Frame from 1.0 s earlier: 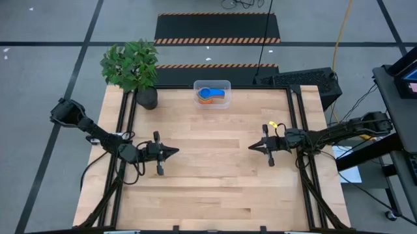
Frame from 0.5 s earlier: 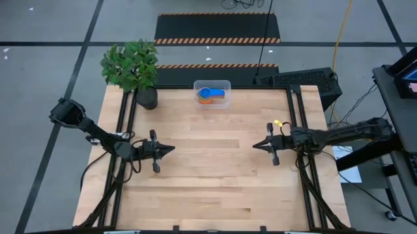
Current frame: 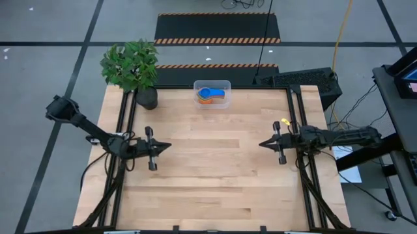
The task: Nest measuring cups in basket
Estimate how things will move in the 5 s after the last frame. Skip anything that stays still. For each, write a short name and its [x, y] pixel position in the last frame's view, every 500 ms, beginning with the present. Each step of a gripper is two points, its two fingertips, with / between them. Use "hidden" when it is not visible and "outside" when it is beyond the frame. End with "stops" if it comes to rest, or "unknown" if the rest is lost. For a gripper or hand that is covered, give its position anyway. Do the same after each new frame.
robot's left gripper: [171, 145]/[171, 146] [168, 145]/[168, 146] [166, 144]/[166, 145] [165, 144]/[165, 145] [164, 144]/[164, 144] [159, 148]/[159, 148] [159, 145]/[159, 145] [161, 143]/[161, 143] stops

